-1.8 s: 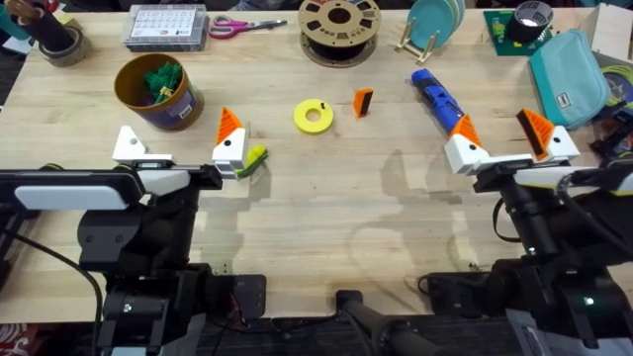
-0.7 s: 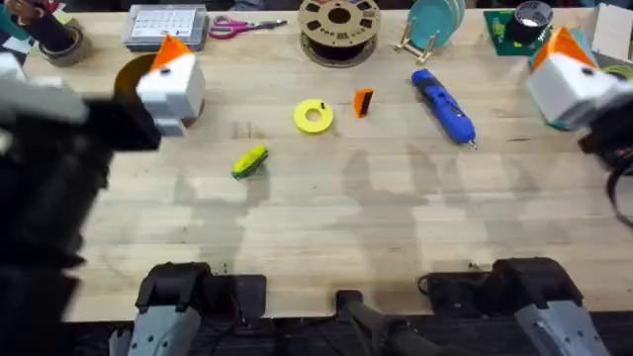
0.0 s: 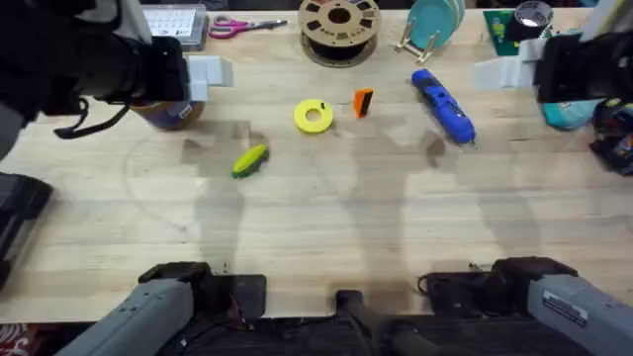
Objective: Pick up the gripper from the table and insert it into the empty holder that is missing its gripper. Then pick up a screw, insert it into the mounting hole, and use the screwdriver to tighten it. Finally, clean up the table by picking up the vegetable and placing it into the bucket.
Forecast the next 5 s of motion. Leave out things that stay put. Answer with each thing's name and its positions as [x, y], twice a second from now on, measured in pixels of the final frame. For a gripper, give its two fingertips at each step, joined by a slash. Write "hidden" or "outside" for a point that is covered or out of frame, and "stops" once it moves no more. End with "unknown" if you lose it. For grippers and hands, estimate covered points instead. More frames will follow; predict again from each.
left gripper: [129, 71]/[222, 85] [129, 84]/[218, 105] [194, 111]/[262, 158] [214, 133]/[272, 175] [224, 142]/[266, 171] [233, 147]/[257, 167] [224, 110]/[252, 129] [203, 90]/[257, 120] [184, 74]/[264, 115] [177, 44]/[267, 84] [155, 7]/[266, 35]

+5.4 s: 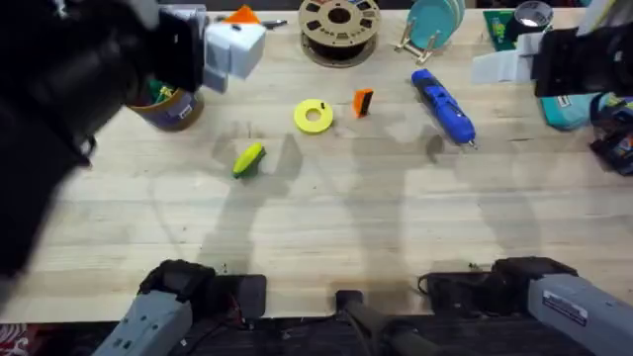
left gripper: [109, 5]/[245, 5] [79, 31]/[231, 44] [126, 78]/[250, 85] [181, 102]/[282, 123] [222, 117]/[307, 157] [237, 130]/[315, 173] [247, 135]/[319, 186] [252, 136]/[323, 197] stops

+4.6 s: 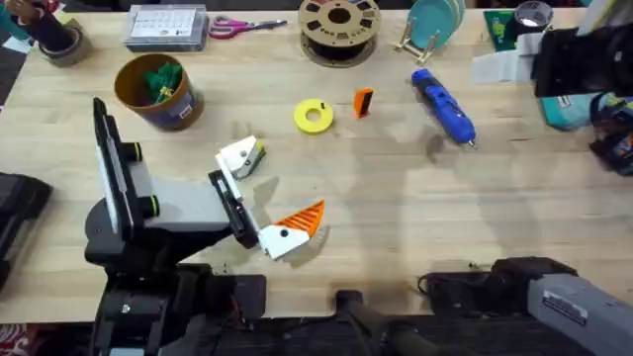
orange gripper finger with black pad: [363, 102] [363, 102] [363, 102] [363, 102] [363, 102] [363, 102] [363, 102] [363, 102] [364, 102] [364, 85] [364, 47]
right gripper: [480, 81]/[564, 81] [474, 82]/[558, 80] [446, 81]/[520, 71] [395, 82]/[455, 62] [372, 90]/[427, 72] [362, 93]/[411, 78] [353, 95]/[395, 84] [351, 97]/[381, 89] [360, 97]/[372, 94] [361, 80]/[373, 77] [361, 39]/[375, 38]

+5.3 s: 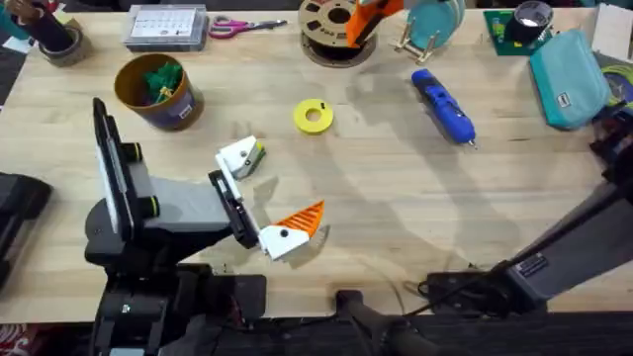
orange gripper finger with black pad: [362, 25] [354, 19] [348, 47] [343, 75] [331, 112] [316, 140] [300, 159] [289, 162] [283, 161] [280, 158] [277, 158]
right gripper: [360, 12]/[376, 16] [356, 5]/[368, 13] [353, 36]/[361, 45] [349, 68]/[354, 77] [339, 103]/[342, 114] [323, 130]/[327, 140] [307, 148]/[312, 157] [296, 150]/[302, 159] [290, 148]/[296, 158] [286, 146]/[292, 155] [284, 146]/[290, 156]

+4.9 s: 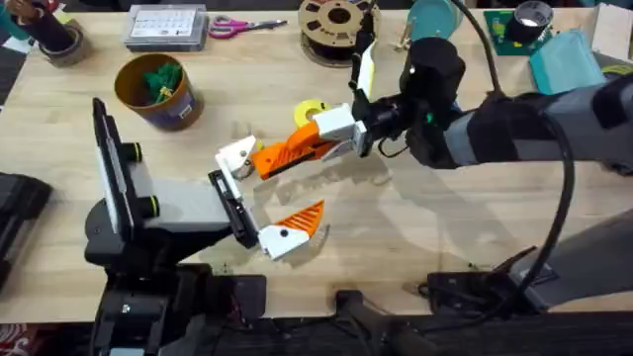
orange gripper finger with black pad: [278, 158] [275, 157] [268, 156] [262, 155] stops
right gripper: [285, 146]/[291, 156] [282, 145]/[288, 155] [274, 144]/[280, 155] [267, 142]/[274, 153] [261, 142]/[269, 153] stops

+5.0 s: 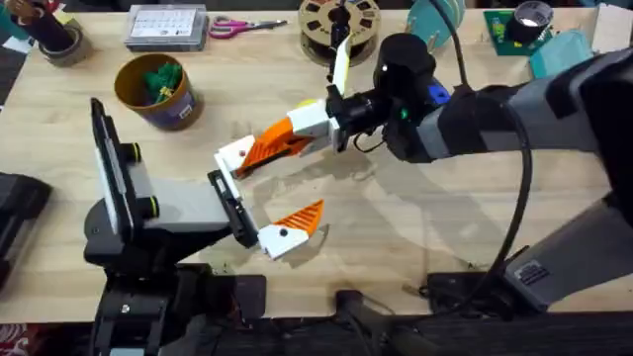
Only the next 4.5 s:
right gripper: [261, 141]/[269, 152] [254, 136]/[270, 163] [269, 122]/[286, 151] [333, 83]/[354, 114] [354, 110]/[401, 95] [348, 120]/[391, 100] [334, 112]/[372, 93] [319, 110]/[348, 90] [315, 113]/[336, 97] [315, 112]/[329, 101]

